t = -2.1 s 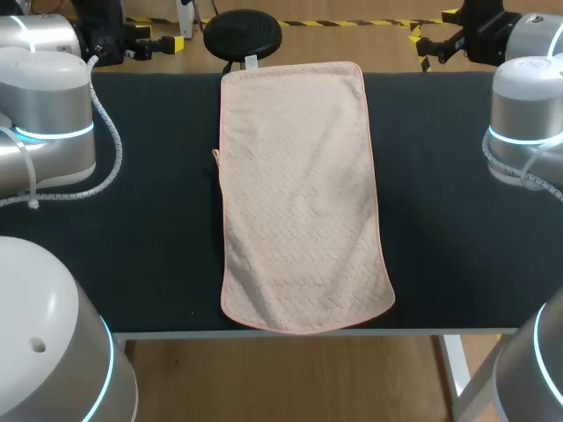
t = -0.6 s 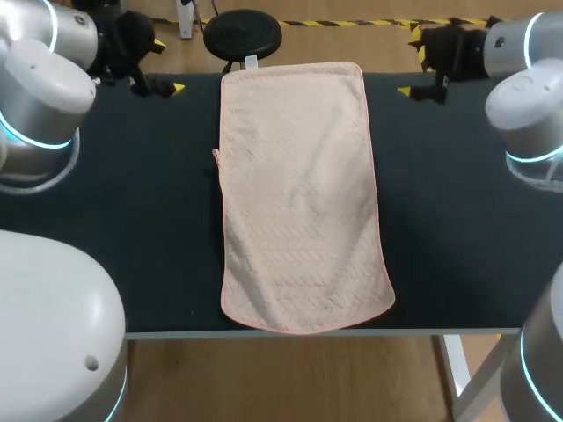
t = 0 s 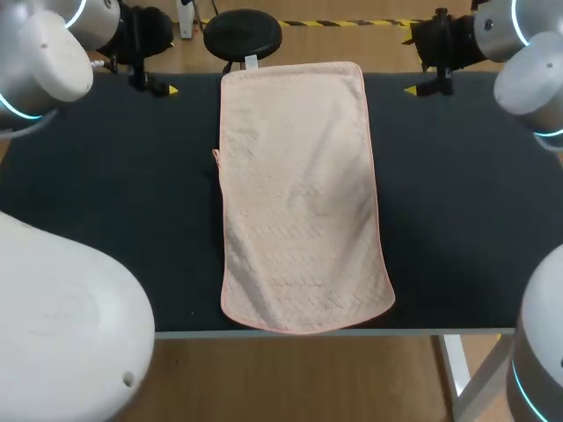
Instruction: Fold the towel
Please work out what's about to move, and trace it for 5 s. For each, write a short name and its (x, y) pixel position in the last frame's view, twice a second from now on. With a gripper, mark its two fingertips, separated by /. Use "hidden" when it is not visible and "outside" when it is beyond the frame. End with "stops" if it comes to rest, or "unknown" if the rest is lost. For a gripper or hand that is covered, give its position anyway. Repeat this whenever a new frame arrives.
robot's left gripper: (172, 49)/(176, 89) (202, 68)/(195, 104) (218, 84)/(213, 115) (221, 84)/(216, 114) (232, 90)/(228, 121) (243, 115)/(244, 146) (243, 139)/(241, 169) (243, 148)/(240, 177) (243, 148)/(240, 177) (241, 149)/(240, 178) (243, 154)/(241, 173)
robot's right gripper: (405, 90)/(402, 49) (384, 105)/(382, 65) (376, 126)/(373, 88) (375, 127)/(372, 89) (365, 137)/(365, 102) (360, 148)/(358, 115) (359, 159)/(356, 128) (355, 165)/(353, 136) (356, 168)/(354, 140) (357, 171)/(353, 143) (357, 169)/(355, 148)

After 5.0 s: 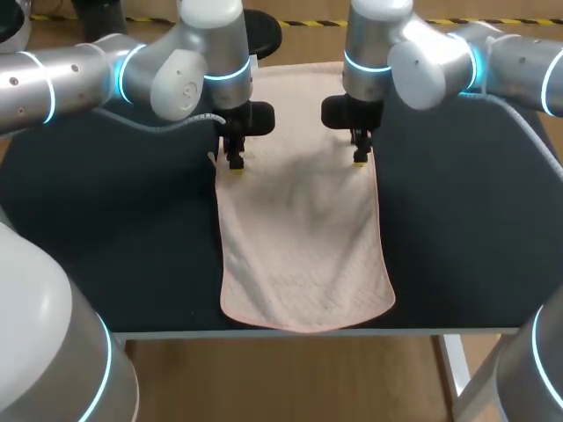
pink towel: (301, 200) (300, 199) (300, 192) (295, 158) (293, 103) (293, 65) (291, 44) (295, 103) (294, 127) (292, 138) (291, 131)
robot's left gripper: (243, 154)/(241, 173) (243, 161)/(243, 162) (244, 144)/(244, 144) (236, 80)/(236, 81) (233, 8)/(233, 9) outside outside (244, 67)/(244, 68) (230, 114)/(231, 115) (233, 114)/(233, 115) (233, 101)/(233, 101)
robot's right gripper: (357, 169)/(355, 148) (357, 159)/(357, 158) (357, 145)/(357, 144) (361, 89)/(361, 88) (370, 10)/(370, 9) outside outside (366, 62)/(366, 61) (363, 105)/(363, 104) (355, 112)/(355, 111) (353, 100)/(353, 100)

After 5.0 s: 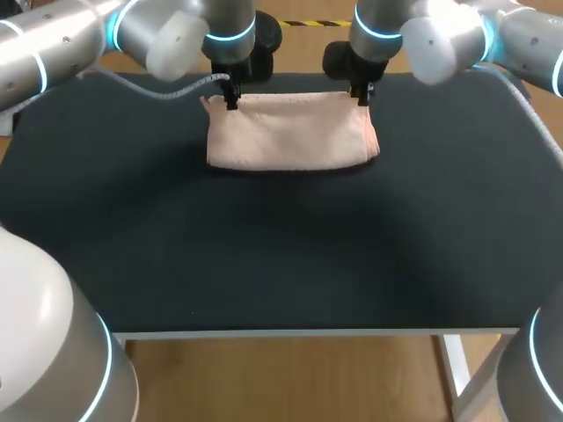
robot's left gripper: (233, 101)/(233, 101) (234, 98)/(235, 104) (238, 75)/(237, 106) (223, 80)/(223, 116) (202, 99)/(201, 131) (193, 107)/(191, 139) stops
robot's right gripper: (353, 100)/(353, 100) (351, 98)/(351, 94) (352, 113)/(356, 83) (360, 117)/(366, 81) (362, 123)/(368, 87) (361, 128)/(363, 91) (364, 128)/(365, 90) (367, 118)/(374, 80) (365, 114)/(389, 84) (362, 111)/(394, 98) (356, 121)/(387, 126)

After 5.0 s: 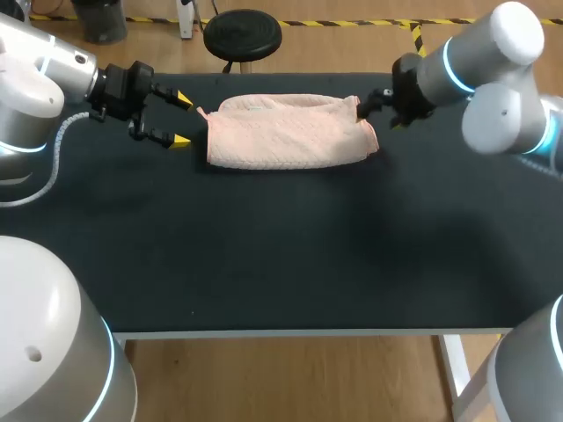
pink towel: (289, 132) (289, 132) (289, 132) (289, 132) (289, 132) (289, 132) (289, 132) (289, 132) (284, 130) (265, 128) (248, 127)
robot's right gripper: (356, 121)/(387, 126) (353, 127)/(382, 135) (348, 128)/(376, 136) (346, 125)/(372, 136) (348, 124)/(370, 137) (347, 124)/(368, 138) (340, 124)/(361, 137) (333, 128)/(349, 137) (331, 124)/(333, 124) (281, 110)/(283, 111) (224, 115)/(232, 116)

